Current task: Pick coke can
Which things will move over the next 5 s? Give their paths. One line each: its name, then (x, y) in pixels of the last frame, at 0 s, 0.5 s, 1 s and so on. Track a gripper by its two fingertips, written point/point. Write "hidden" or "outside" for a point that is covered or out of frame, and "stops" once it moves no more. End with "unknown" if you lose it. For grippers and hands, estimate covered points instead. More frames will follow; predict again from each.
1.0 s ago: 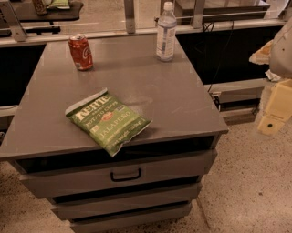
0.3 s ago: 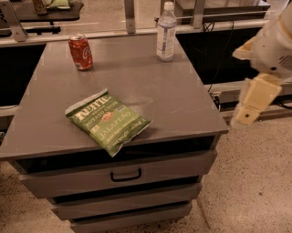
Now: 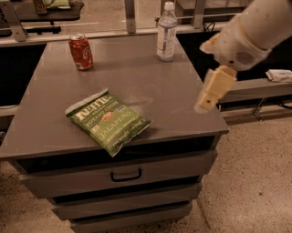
robot gripper: (200, 110)/(201, 48) (166, 98)/(173, 43) (165, 97)/(172, 43) (148, 86)/(161, 38) (131, 76)/(150, 32) (112, 67)/(132, 30) (94, 65)/(115, 31) (78, 66)/(101, 34) (67, 68)/(92, 38) (66, 63)/(86, 40) (70, 56)/(84, 38)

